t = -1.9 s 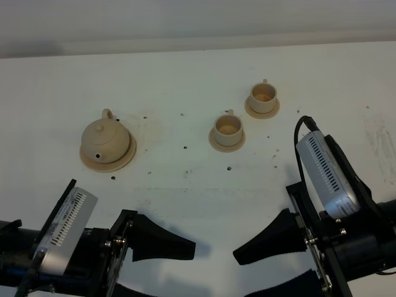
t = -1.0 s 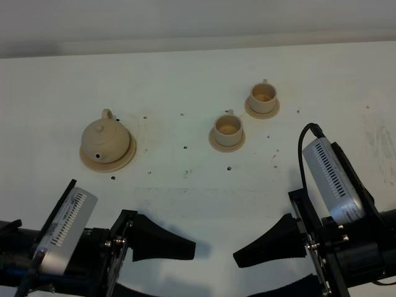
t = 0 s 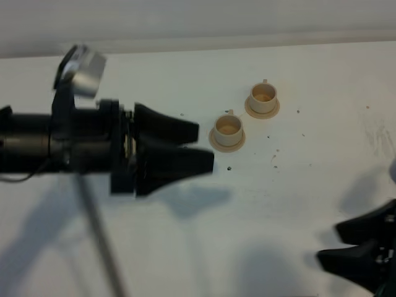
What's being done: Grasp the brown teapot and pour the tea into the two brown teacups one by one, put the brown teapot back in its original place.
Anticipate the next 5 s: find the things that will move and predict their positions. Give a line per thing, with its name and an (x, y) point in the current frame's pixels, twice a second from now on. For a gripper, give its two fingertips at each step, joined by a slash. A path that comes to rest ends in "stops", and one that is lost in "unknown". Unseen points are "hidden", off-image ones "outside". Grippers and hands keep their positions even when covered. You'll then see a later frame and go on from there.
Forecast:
left gripper: (199, 132)/(213, 161) (176, 101)/(203, 124) (165, 67)/(198, 84) (166, 52)/(196, 67) (159, 68)/(187, 82) (158, 76)/(179, 91) (160, 80)/(172, 95) (161, 82)/(167, 99) (152, 79)/(155, 98) (123, 70)/(119, 91) (124, 102)/(98, 105)

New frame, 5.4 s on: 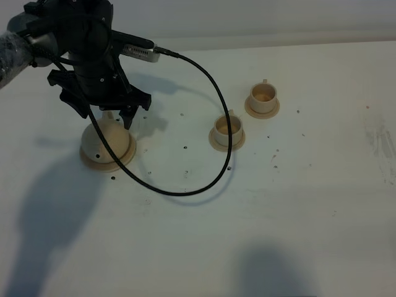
brown teapot: (105, 139) (105, 139) (105, 139) (105, 139) (104, 139) (102, 139) (91, 143) (85, 145) stops
large brown saucer: (108, 150) (108, 150) (108, 150) (108, 150) (107, 150) (106, 150) (98, 152) (94, 153) stops
left gripper: (127, 128)/(85, 117) (119, 117)/(75, 113) (123, 112)/(82, 109) (123, 111)/(83, 108) (112, 114)/(74, 114) (101, 117)/(64, 119) (74, 131)/(36, 134) (55, 140)/(16, 139) (43, 126)/(5, 122) (56, 90)/(57, 106) (52, 118)/(58, 135)

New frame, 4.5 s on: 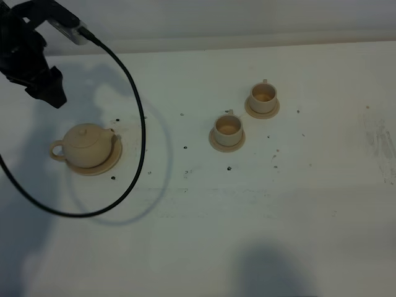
brown teapot: (85, 145) (85, 145) (85, 145) (85, 145) (86, 145) (86, 145) (86, 145) (86, 145) (86, 145) (88, 144) (93, 142)
left gripper: (57, 88)/(61, 106) (52, 118)/(58, 135) (44, 128)/(48, 148) (43, 137)/(43, 157) (46, 139)/(45, 157) (61, 140)/(58, 157) (65, 140)/(62, 155) (64, 144)/(62, 153) (62, 146)/(60, 152) (63, 146)/(62, 151) (69, 143)/(68, 148)

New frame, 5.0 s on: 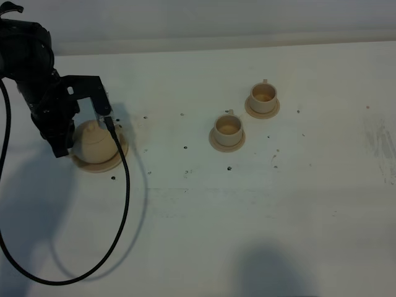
brown teapot: (93, 142) (103, 128) (127, 113) (156, 91) (185, 75) (213, 64) (226, 67) (228, 70) (234, 72) (238, 69) (242, 65)
left gripper: (69, 143)/(68, 148) (78, 130)/(77, 135) (103, 117)/(102, 121) (133, 99)/(134, 103) (163, 83)/(164, 87) (191, 71)/(192, 75) (204, 68)/(204, 73) (207, 63)/(208, 68) (215, 61)/(216, 66) (221, 56)/(221, 61) (226, 51)/(226, 56)

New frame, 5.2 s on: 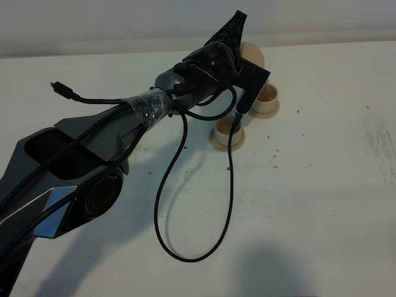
brown teapot: (244, 64) (247, 64) (249, 62) (248, 60) (247, 56) (247, 53) (249, 50) (249, 50) (247, 53) (246, 61) (236, 73)
left gripper: (228, 50)/(228, 55) (232, 48)/(231, 53) (235, 46)/(234, 50) (234, 44)/(233, 48) (234, 40)/(233, 44) (235, 36)/(234, 41) (237, 34)/(236, 38) (237, 34)/(236, 38) (235, 36)/(234, 41) (230, 46)/(230, 51) (217, 62)/(217, 67)

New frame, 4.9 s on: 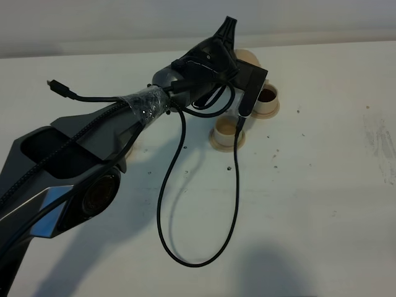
brown teapot: (241, 71) (220, 80) (195, 94) (200, 92) (183, 72) (180, 85) (178, 99) (176, 111) (188, 99) (195, 97) (197, 101)
left gripper: (223, 58)/(223, 62) (199, 76)/(200, 81) (174, 93)/(174, 98) (178, 92)/(178, 97) (158, 70)/(158, 75) (156, 83)/(156, 88) (154, 96)/(154, 101) (152, 107)/(152, 112) (168, 88)/(168, 93) (178, 83)/(177, 88) (181, 86)/(180, 91)

